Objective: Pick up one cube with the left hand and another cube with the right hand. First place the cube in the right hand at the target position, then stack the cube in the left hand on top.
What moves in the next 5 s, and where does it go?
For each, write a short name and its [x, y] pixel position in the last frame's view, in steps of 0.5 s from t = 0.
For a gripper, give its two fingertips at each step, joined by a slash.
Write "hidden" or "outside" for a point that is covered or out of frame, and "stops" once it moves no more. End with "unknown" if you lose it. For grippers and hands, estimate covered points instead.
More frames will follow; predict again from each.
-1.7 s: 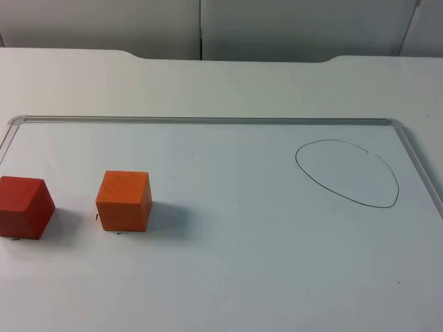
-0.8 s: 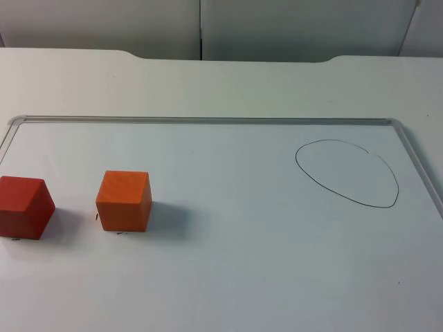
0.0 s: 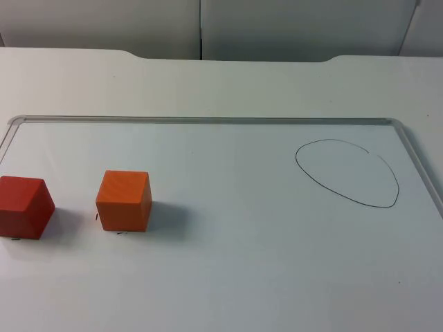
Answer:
orange cube: [125, 201] [125, 201] [125, 201] [125, 201] [125, 201] [114, 172] hidden hidden hidden hidden hidden
left gripper: outside outside outside outside outside outside outside outside outside [25, 107]/[0, 107] [40, 155]/[0, 155]
right gripper: outside outside [141, 214]/[147, 171] [132, 218]/[138, 179] [127, 219]/[132, 185] [109, 186]/[118, 156] outside outside outside outside outside

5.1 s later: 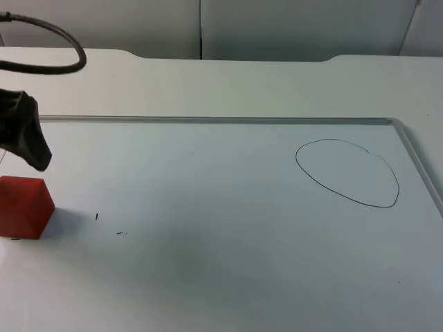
orange cube: hidden hidden hidden hidden hidden hidden hidden hidden [442, 12] [402, 97] [369, 154]
red cube: [22, 207] [22, 207] [22, 207] [21, 206] [18, 199] hidden hidden hidden hidden hidden hidden
left gripper: [44, 167]/[0, 167] [54, 187]/[0, 187] [59, 205]/[0, 204] [51, 210]/[0, 207] [42, 202]/[0, 199] outside outside outside outside outside outside
right gripper: outside outside outside outside outside outside outside outside outside [373, 121]/[396, 104] [350, 157]/[374, 141]

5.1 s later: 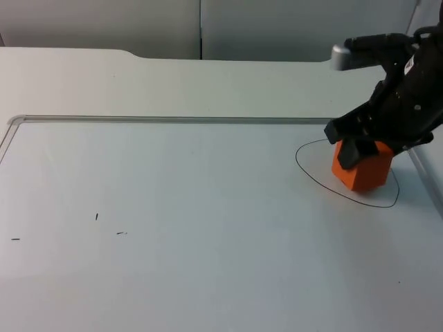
orange cube: [363, 163] [355, 157] [352, 157] stops
red cube: hidden hidden hidden hidden hidden hidden hidden [159, 3] [255, 36] [321, 68] [351, 91]
left gripper: outside outside outside outside outside outside outside [170, 0]/[163, 0] [271, 38]/[260, 24] [339, 71]/[327, 52] [368, 95]/[355, 77]
right gripper: [345, 166]/[368, 150] [338, 162]/[362, 145] [334, 167]/[362, 145] [332, 170]/[361, 145] outside outside outside outside outside outside outside

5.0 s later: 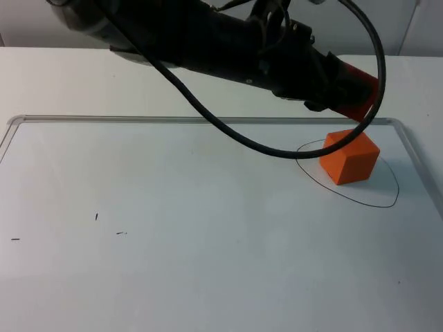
red cube: [351, 91] [360, 107] [362, 117] [364, 118] [364, 118] [363, 122] [360, 122] [360, 124] stops
left gripper: [368, 95]/[355, 77] [379, 113]/[365, 94] [379, 126]/[366, 104] [385, 126]/[370, 105] [386, 126]/[370, 105] [386, 129]/[369, 109] [379, 130]/[356, 108] [382, 136]/[351, 108] [387, 129]/[354, 97] [393, 112]/[363, 82] outside

